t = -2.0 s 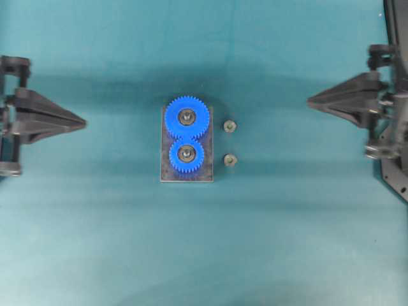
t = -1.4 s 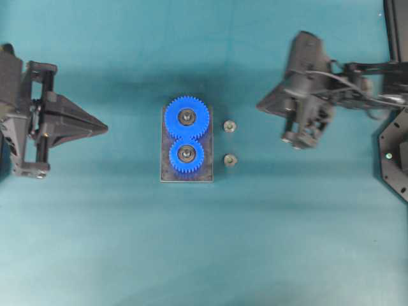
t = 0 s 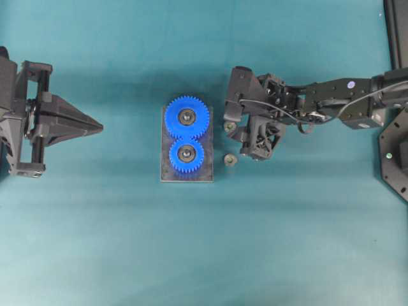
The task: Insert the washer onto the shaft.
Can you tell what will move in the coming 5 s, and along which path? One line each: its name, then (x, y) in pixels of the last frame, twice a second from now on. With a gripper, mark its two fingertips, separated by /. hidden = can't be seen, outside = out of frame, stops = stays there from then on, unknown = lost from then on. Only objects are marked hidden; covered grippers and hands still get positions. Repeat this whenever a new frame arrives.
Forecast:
metal washer: (229, 126) (229, 126) (229, 126) (229, 125) (221, 121) (199, 117) (187, 117) stops
robot's right gripper: (228, 139)/(234, 114) (228, 141)/(234, 117) (228, 140)/(233, 118) (229, 134)/(231, 122) (225, 127)/(228, 115) (199, 122)/(201, 108) (187, 123)/(190, 110) (186, 123)/(189, 110) (185, 122)/(187, 109) (184, 122)/(187, 109) (184, 131)/(191, 96)

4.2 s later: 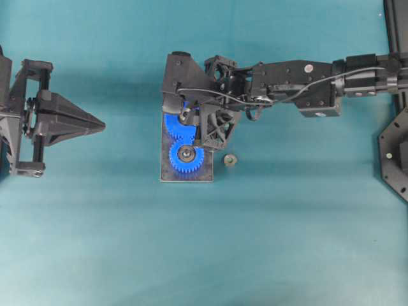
metal washer: (230, 160) (230, 160) (230, 160) (230, 160) (230, 160) (230, 160) (230, 160) (229, 160) (217, 156) (197, 152) (186, 152)
robot's right gripper: (185, 122)/(187, 109) (183, 125)/(187, 105) (197, 132)/(203, 96) (226, 163)/(229, 127) (235, 173)/(238, 143) (229, 177)/(232, 148) (229, 174)/(231, 151) (232, 168)/(233, 156) (228, 165)/(230, 151) (197, 159)/(198, 145) (188, 160)/(188, 146)

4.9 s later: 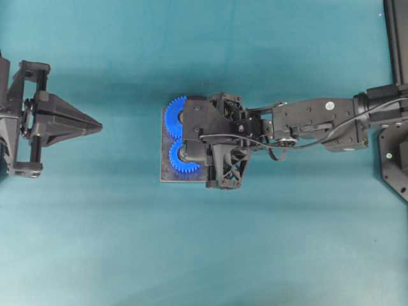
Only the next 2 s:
robot's right gripper: (188, 160)/(188, 146) (187, 161)/(188, 147) (187, 162)/(188, 148) (184, 169)/(186, 136) (183, 165)/(184, 133)

